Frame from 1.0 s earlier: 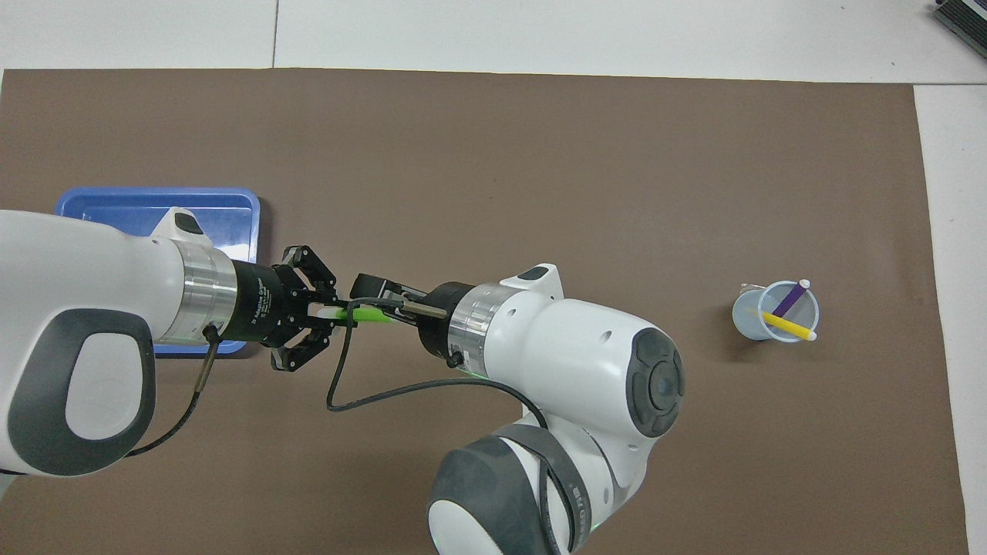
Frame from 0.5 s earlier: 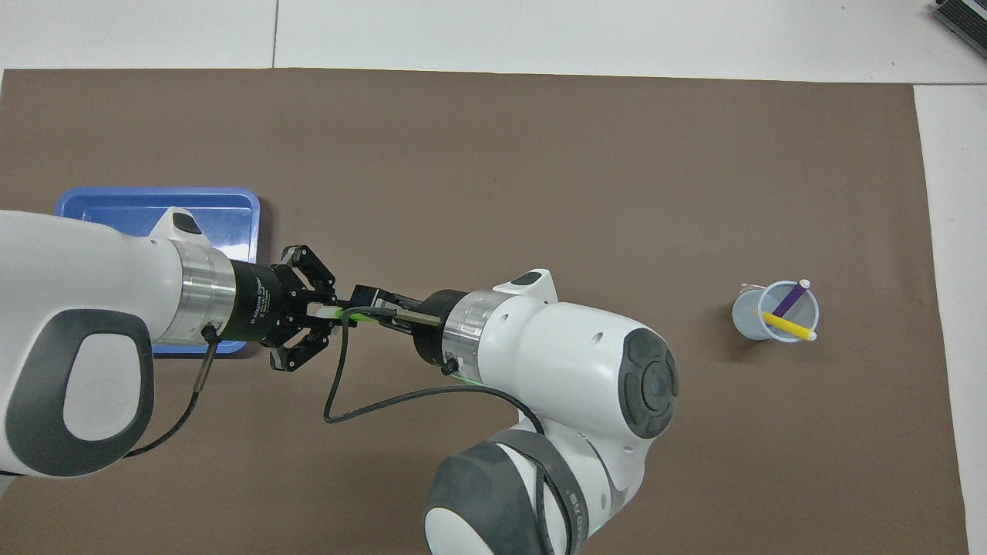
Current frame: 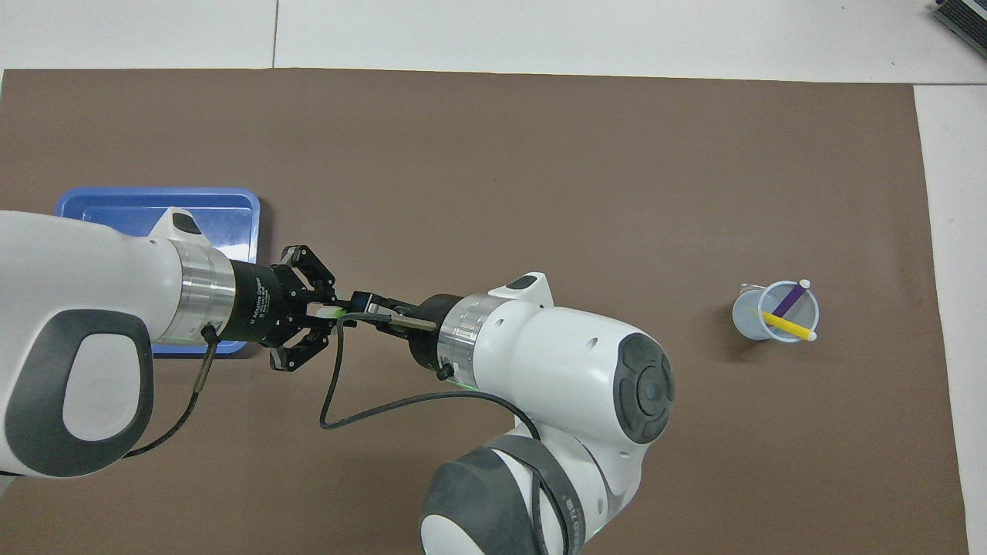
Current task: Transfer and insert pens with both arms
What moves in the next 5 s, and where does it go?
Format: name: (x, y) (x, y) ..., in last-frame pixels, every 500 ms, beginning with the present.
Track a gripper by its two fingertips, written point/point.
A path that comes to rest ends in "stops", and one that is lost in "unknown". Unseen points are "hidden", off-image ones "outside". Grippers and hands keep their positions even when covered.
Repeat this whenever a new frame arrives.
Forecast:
green pen: (359, 315) (359, 315) (393, 309) (513, 293) (609, 289) (690, 289) (771, 290) (774, 310) stops
robot's left gripper: (350, 305)/(348, 318) (351, 305)/(350, 319) (349, 290)/(345, 331) (340, 271)/(327, 344) (235, 284)/(190, 336) (132, 279)/(66, 310) (101, 261)/(28, 291) (77, 265)/(2, 296) (25, 257)/outside (80, 248)/outside (112, 249)/(26, 267)
robot's right gripper: (385, 318)/(357, 308) (377, 314)/(363, 309) (389, 307)/(377, 303) (514, 283)/(502, 282) (662, 287)/(651, 292) (791, 264)/(783, 274) (798, 271)/(791, 282) (812, 264)/(787, 303) (845, 230)/(800, 281) (887, 240)/(827, 287) (880, 240)/(816, 281)

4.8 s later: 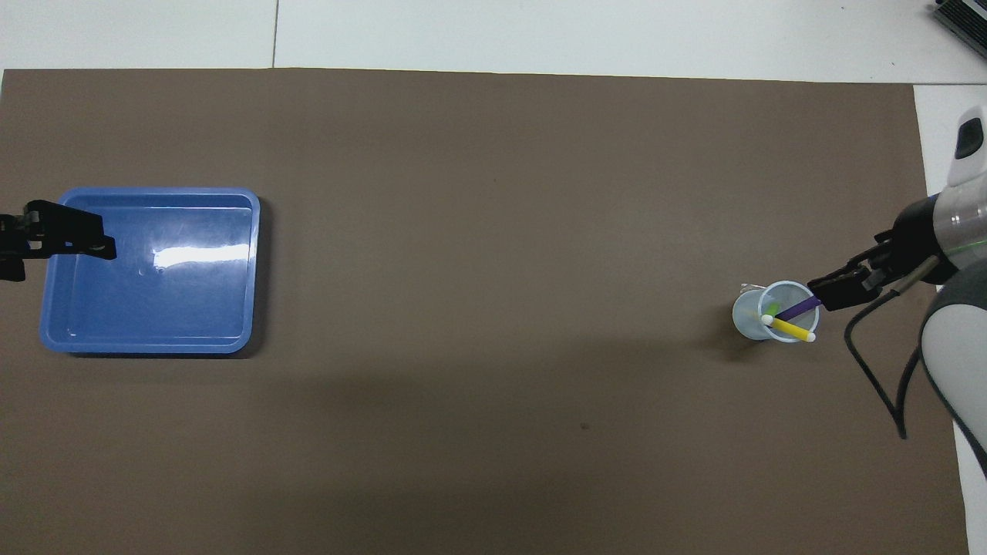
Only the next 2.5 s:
robot's left gripper: (110, 249)/(23, 269) (114, 249)/(27, 267) (98, 253)/(8, 264) stops
robot's right gripper: (880, 244)/(817, 287) (889, 240)/(825, 277) (890, 239)/(825, 277) (890, 239)/(825, 277) (933, 242)/(864, 274) (931, 240)/(862, 273)

